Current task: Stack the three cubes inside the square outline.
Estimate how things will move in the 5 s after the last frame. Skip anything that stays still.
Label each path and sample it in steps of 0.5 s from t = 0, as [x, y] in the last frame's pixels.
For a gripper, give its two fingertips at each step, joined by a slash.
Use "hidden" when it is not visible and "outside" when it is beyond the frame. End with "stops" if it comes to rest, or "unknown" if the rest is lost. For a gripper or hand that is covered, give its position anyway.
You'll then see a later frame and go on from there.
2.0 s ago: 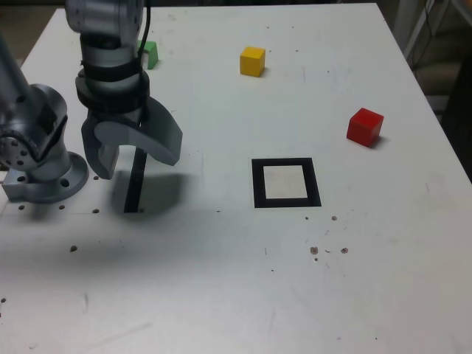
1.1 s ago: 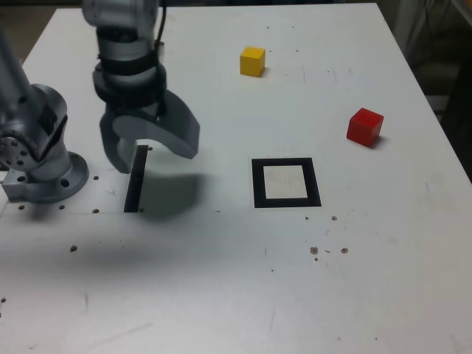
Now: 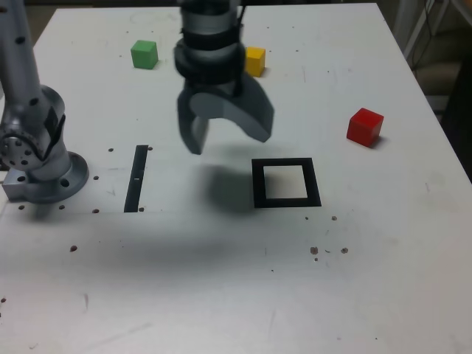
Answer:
red cube: [365, 127] [365, 127] [365, 127] [365, 127] [365, 127] [365, 127] [365, 127] [365, 127] [365, 127] [362, 126] [348, 122]
gripper: [265, 156]/[202, 146] [304, 146]/[241, 136] [347, 142]/[284, 133] [375, 132]/[313, 124] [394, 119]/[334, 112] [397, 124]/[338, 115] [404, 125]/[347, 105] [396, 136]/[343, 114] [392, 145]/[346, 124] [378, 138]/[353, 127] [373, 139]/[350, 128]

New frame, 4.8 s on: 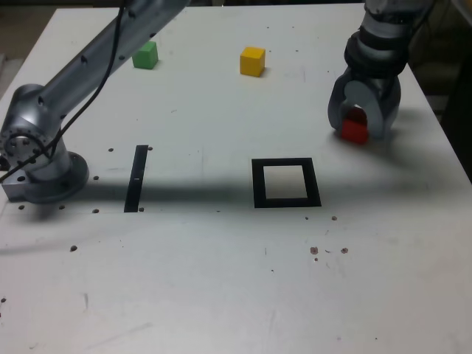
red cube: [358, 125] [336, 118] [313, 119] [286, 133] [276, 155] [282, 168] [284, 173] stops
gripper: [375, 139]/[351, 128] [366, 132]/[341, 122] [329, 120]/[303, 114] [303, 139]/[275, 137] [290, 162]/[261, 160] [298, 176]/[271, 174] [315, 180]/[269, 176] [323, 179]/[262, 173] [308, 134]/[249, 131] [296, 102]/[239, 98] [304, 71]/[249, 65]

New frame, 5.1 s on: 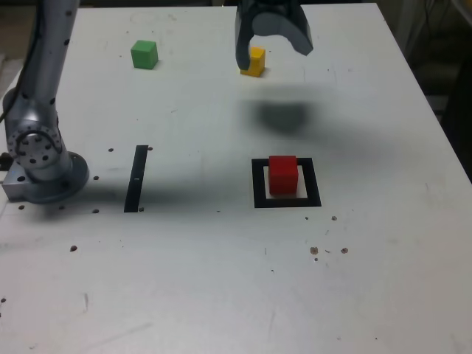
yellow cube: [252, 61] [252, 61] [252, 61] [252, 61] [252, 61] [252, 61] [252, 61] [251, 62] [248, 61] [246, 58] [243, 57]
gripper: [304, 67]/[249, 61] [296, 51]/[244, 42] [292, 55]/[243, 43] [287, 57]/[240, 43] [282, 63]/[236, 43] [277, 72]/[233, 51] [271, 79]/[233, 61] [255, 73]/[238, 65] [255, 74]/[239, 66] [261, 71]/[244, 64] [254, 71]/[235, 64]

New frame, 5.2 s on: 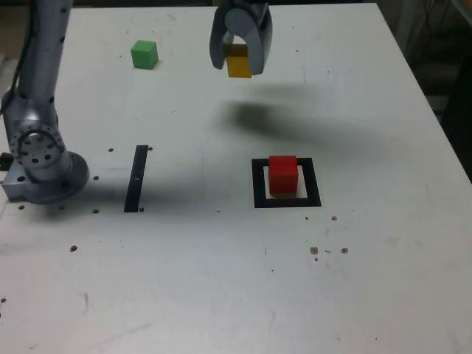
yellow cube: [239, 61] [240, 84] [249, 105] [266, 130] [277, 142] [283, 149] [288, 151] [291, 153] stops
gripper: [251, 74]/[232, 68] [251, 100]/[229, 93] [260, 119]/[237, 113] [278, 144]/[254, 138] [285, 157]/[261, 152] [290, 163]/[266, 157] [331, 169]/[267, 155] [325, 170]/[261, 155] [312, 157]/[247, 143] [278, 122]/[213, 111] [237, 92]/[176, 82]

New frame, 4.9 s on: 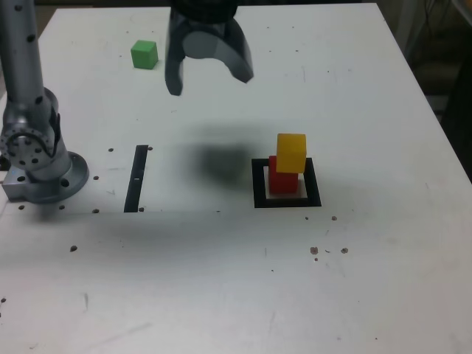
gripper: [243, 96]/[181, 86] [219, 74]/[159, 64] [192, 60]/[134, 49] [173, 48]/[118, 33] [169, 38]/[117, 21] [165, 40]/[116, 22] [164, 51]/[118, 33] [163, 64]/[120, 47] [144, 63]/[124, 55] [143, 61]/[128, 56] [148, 61]/[133, 56]

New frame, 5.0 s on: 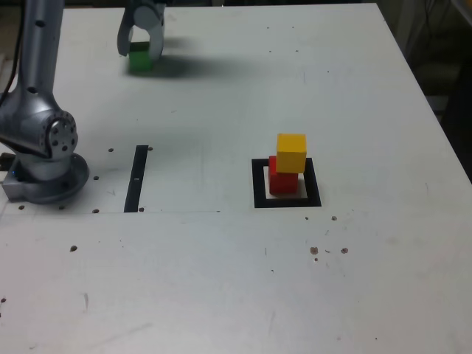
green cube: [140, 56] [153, 46] [174, 44] [187, 55] [209, 64] [245, 75] [260, 93] [272, 111] [280, 122] [291, 131] [291, 132]
gripper: [148, 61]/[133, 56] [162, 52]/[146, 47] [184, 50]/[167, 45] [198, 62]/[181, 56] [220, 71]/[202, 64] [256, 81]/[236, 75] [273, 100]/[252, 94] [283, 118]/[262, 111] [290, 129]/[269, 122] [343, 145]/[275, 124] [345, 145]/[277, 125]

